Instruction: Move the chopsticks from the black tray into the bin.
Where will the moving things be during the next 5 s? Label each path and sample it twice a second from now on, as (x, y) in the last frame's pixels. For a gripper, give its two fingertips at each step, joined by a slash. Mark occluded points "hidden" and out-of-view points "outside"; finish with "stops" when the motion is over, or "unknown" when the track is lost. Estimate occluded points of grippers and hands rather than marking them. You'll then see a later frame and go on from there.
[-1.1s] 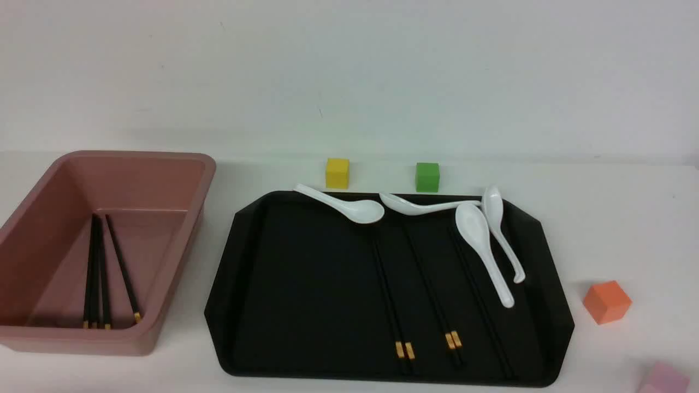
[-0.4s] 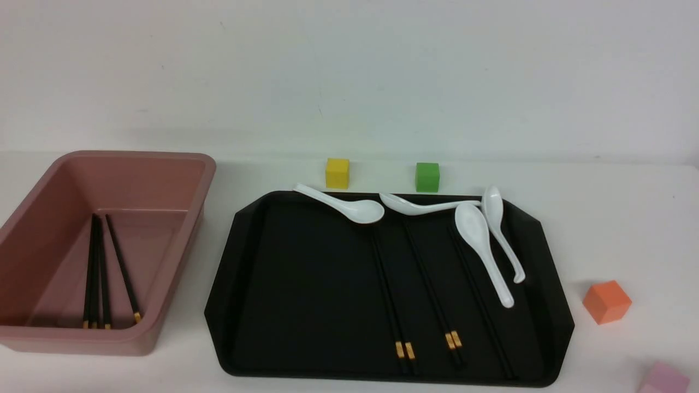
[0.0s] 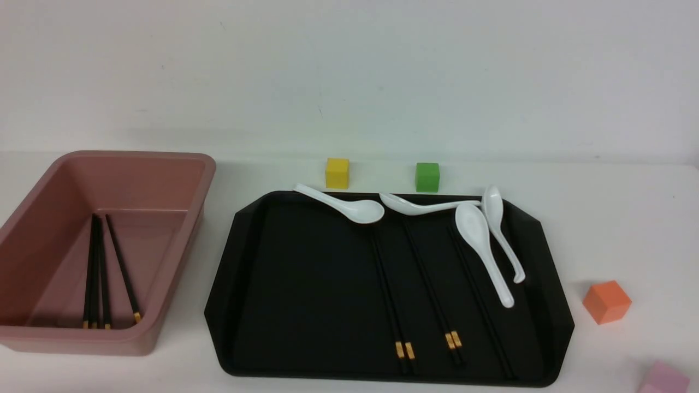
black chopstick pair with gold bands: (390, 297) (390, 297) (390, 297) (390, 297) (390, 297) (390, 297) (384, 286) (340, 205) (138, 203) (103, 253) (114, 269)
robot's left gripper: outside outside (69, 328)/(69, 328) (200, 383)/(200, 383) (330, 312)/(344, 310) (379, 305)/(415, 297) (387, 314)/(405, 310) (386, 231)/(398, 228) (94, 189)/(109, 187) (78, 234)/(95, 230) (57, 238)/(83, 233)

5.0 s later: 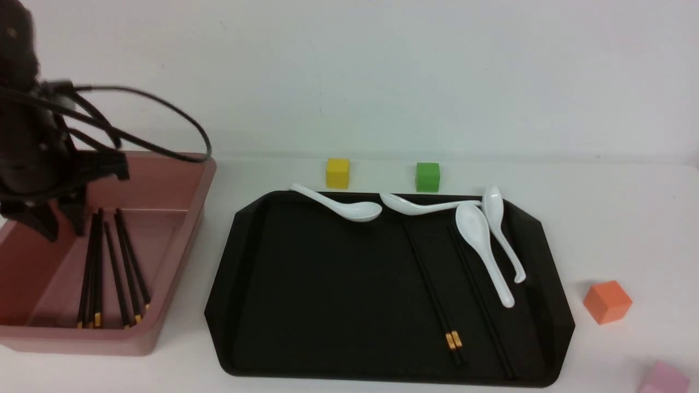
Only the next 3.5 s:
robot's left gripper: (55, 233)/(80, 229) (15, 272)/(15, 272) (36, 352)/(36, 352) (35, 363)/(35, 363) outside outside outside outside

